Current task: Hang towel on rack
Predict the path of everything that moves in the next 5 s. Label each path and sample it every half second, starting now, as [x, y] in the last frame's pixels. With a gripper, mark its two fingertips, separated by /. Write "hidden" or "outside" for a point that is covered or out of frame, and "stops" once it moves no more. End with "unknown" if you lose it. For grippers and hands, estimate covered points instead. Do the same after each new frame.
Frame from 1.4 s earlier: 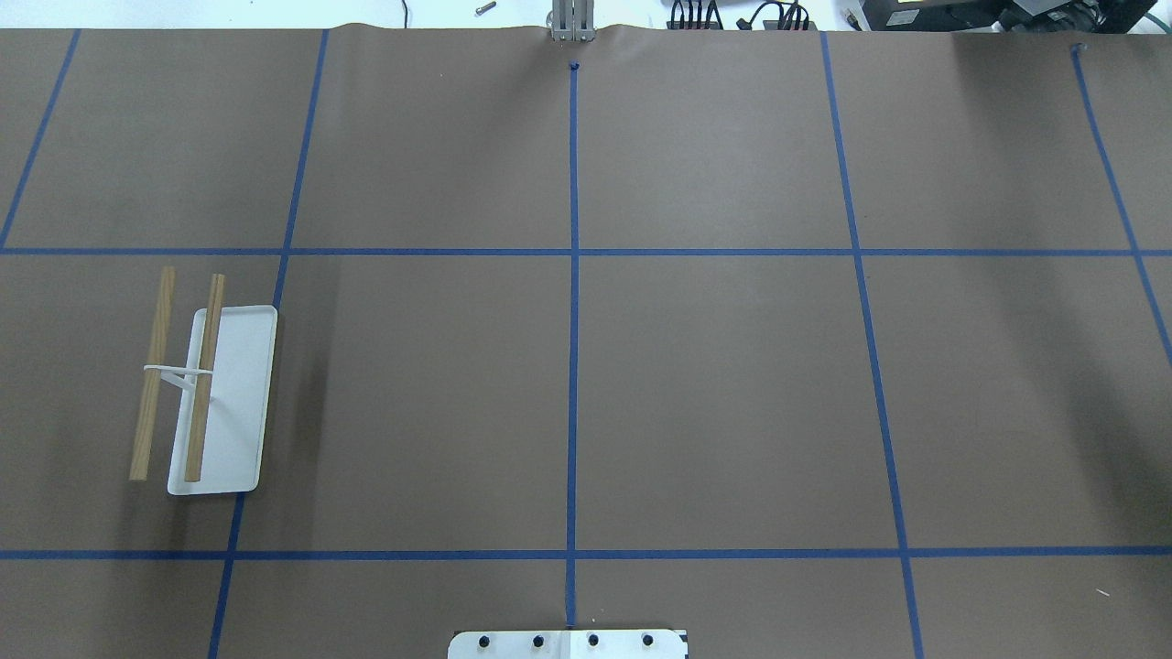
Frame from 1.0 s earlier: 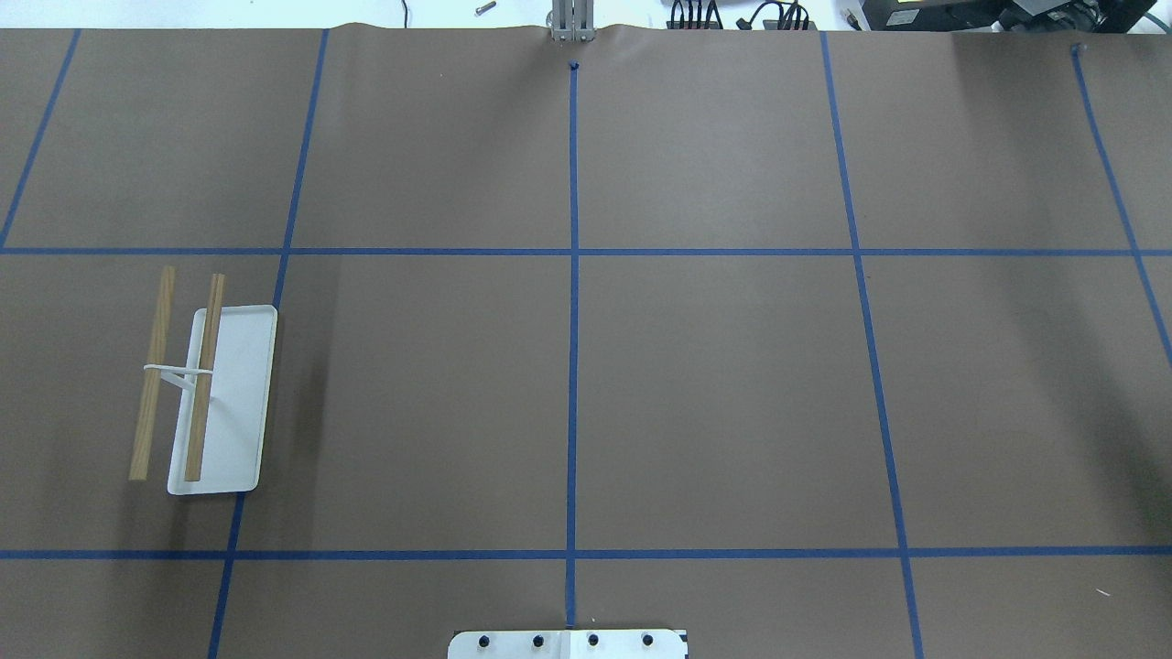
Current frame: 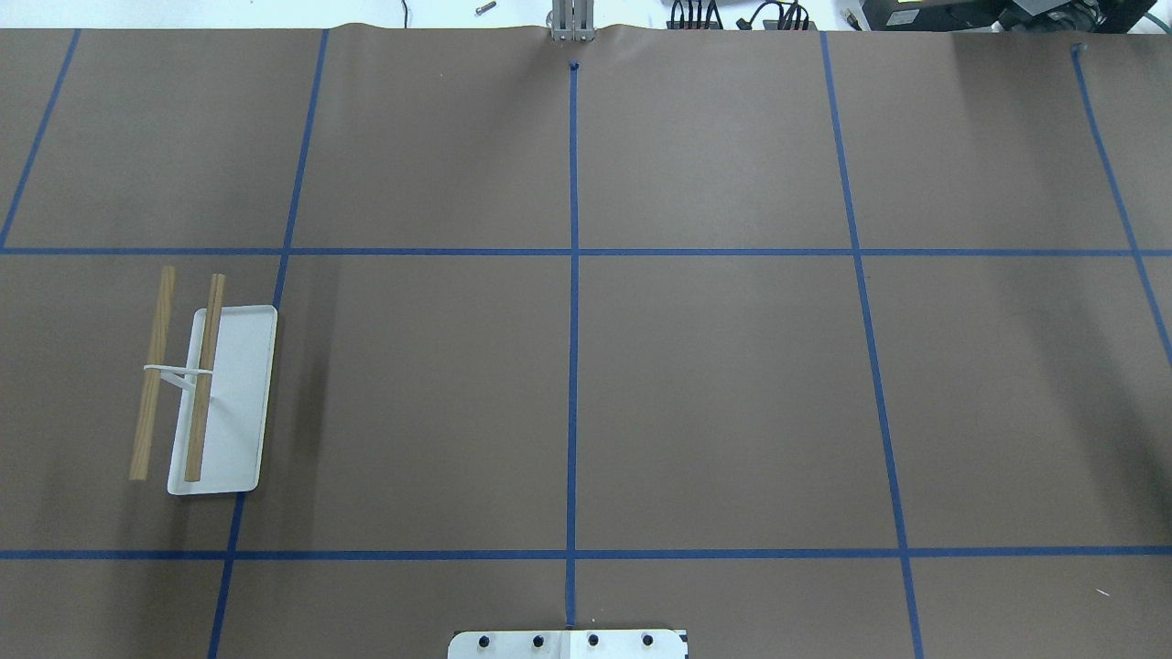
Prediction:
blue and grey towel: hidden hidden hidden hidden hidden hidden hidden hidden hidden [1146, 234] [1011, 206]
robot's left gripper: outside outside outside outside outside outside outside outside outside outside [52, 134]/[107, 99]
robot's right gripper: outside outside outside outside outside outside outside outside outside outside [1089, 137]/[1090, 138]

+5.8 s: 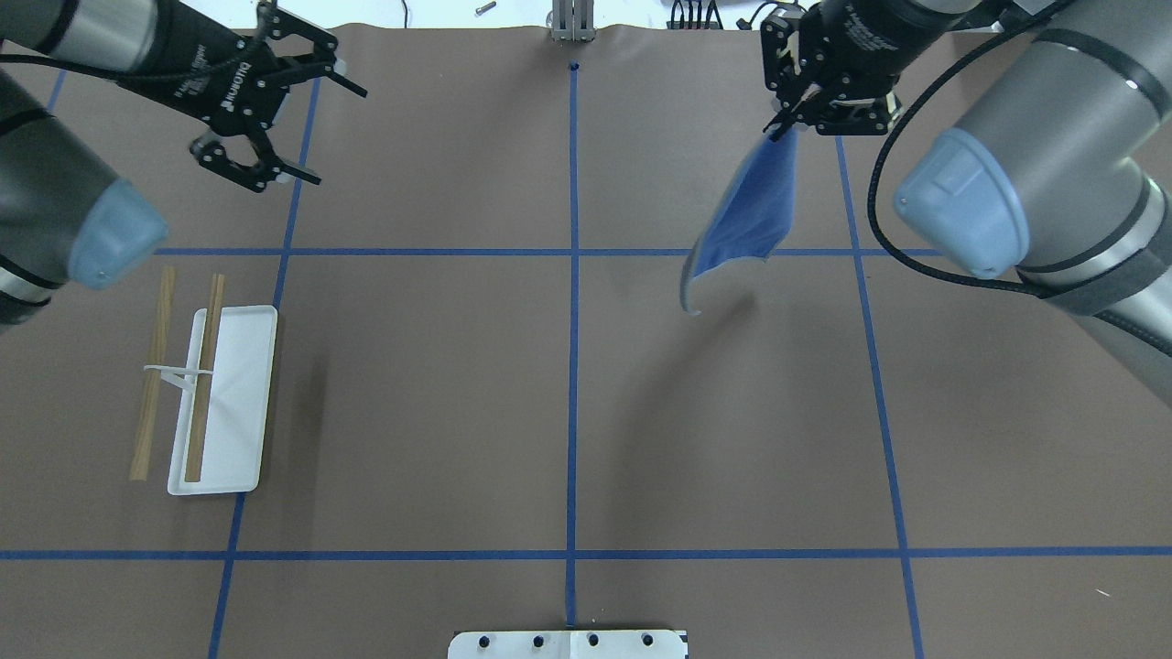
blue and grey towel: [747, 214] [646, 185] [624, 173] [616, 165] [612, 158] [614, 154] [615, 150] [617, 152] [625, 144] [628, 134] [631, 125]
robot's left gripper: [320, 177]/[363, 98] [441, 208]/[461, 120] [495, 225]/[507, 135] [514, 238]/[525, 149] [534, 243]/[540, 153] [559, 243]/[553, 153] [566, 215]/[558, 155] [554, 190]/[553, 187] [544, 189]/[542, 182] [543, 202]/[522, 126] [550, 192]/[517, 104]
robot's right gripper: [772, 131]/[773, 132] [665, 96]/[666, 97] [625, 79]/[626, 81] [609, 70]/[610, 71] [607, 58]/[607, 59] [606, 53]/[606, 54] [607, 52]/[607, 54] [610, 54]/[610, 55] [623, 45]/[623, 46] [648, 23]/[648, 24] [647, 12]/[646, 14]

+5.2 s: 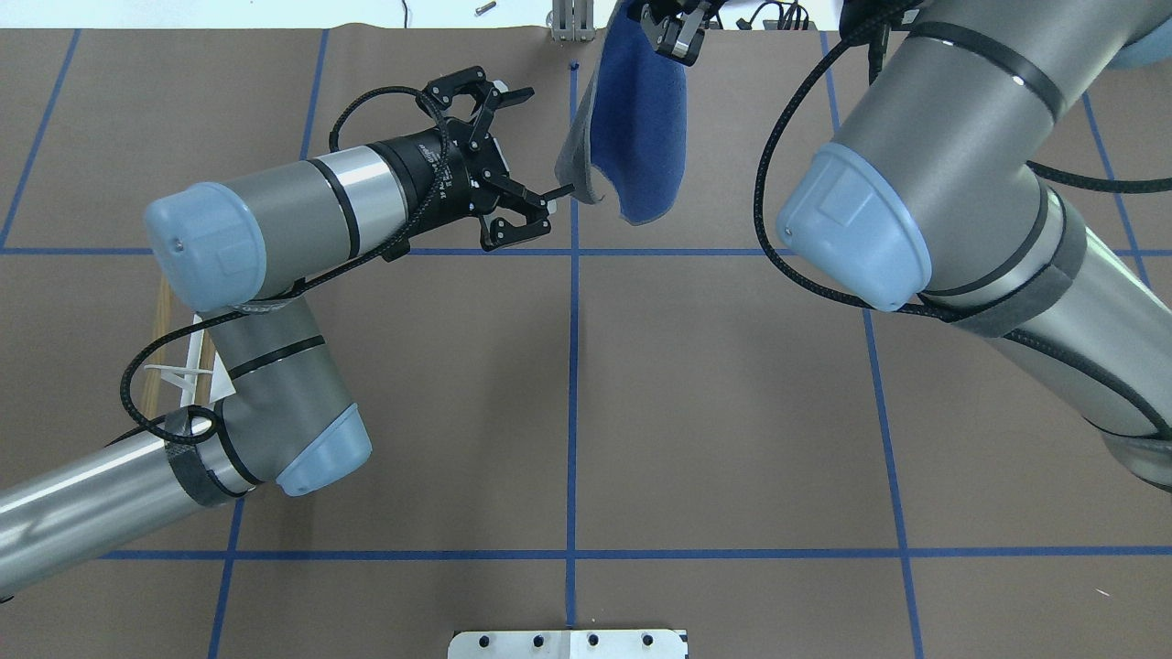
blue and grey towel: [632, 121] [623, 125] [622, 133] [632, 152] [635, 180] [599, 218] [518, 254] [374, 328] [239, 350] [166, 342] [157, 341]
robot's left gripper: [565, 185]/[529, 98] [578, 181]/[540, 95] [581, 185]/[543, 101] [577, 158]/[559, 118] [565, 135]/[564, 133] [559, 139]/[558, 138] [501, 198]/[501, 197] [342, 300]/[342, 299] [164, 322]/[165, 321] [54, 307]/[54, 306] [29, 305]/[30, 304]
robot's right gripper: [641, 15]/[640, 17] [629, 21]/[629, 23] [634, 37]/[633, 38] [649, 66]/[649, 67] [661, 75]/[660, 82] [690, 42]/[680, 127] [733, 68]/[751, 171] [763, 118]/[816, 195] [795, 152]/[858, 214] [805, 161]/[870, 219] [809, 164]/[874, 222]

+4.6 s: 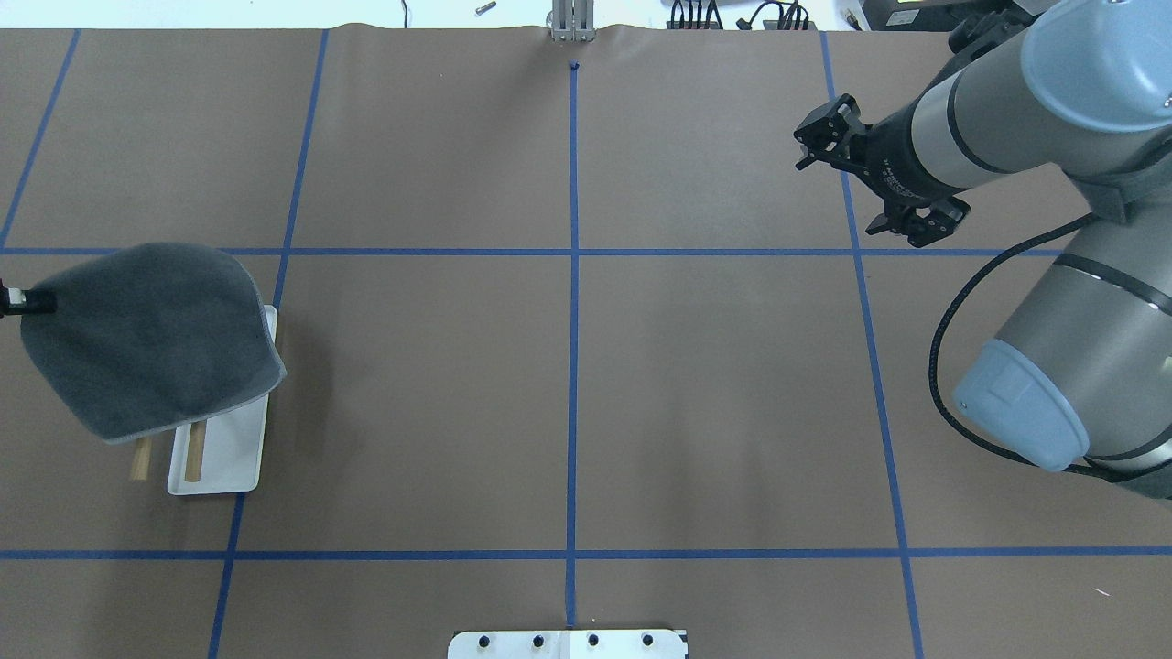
blue and grey towel: [156, 339] [157, 342] [196, 338] stops
robot's left gripper: [43, 305]/[44, 304] [28, 306]/[29, 305] [1, 310]/[20, 289] outside outside outside outside outside outside outside outside
robot's right gripper: [807, 163]/[872, 221] [810, 164]/[874, 222] [818, 160]/[883, 217] [878, 166]/[952, 209] [1019, 160]/[1102, 183] outside outside outside outside outside outside

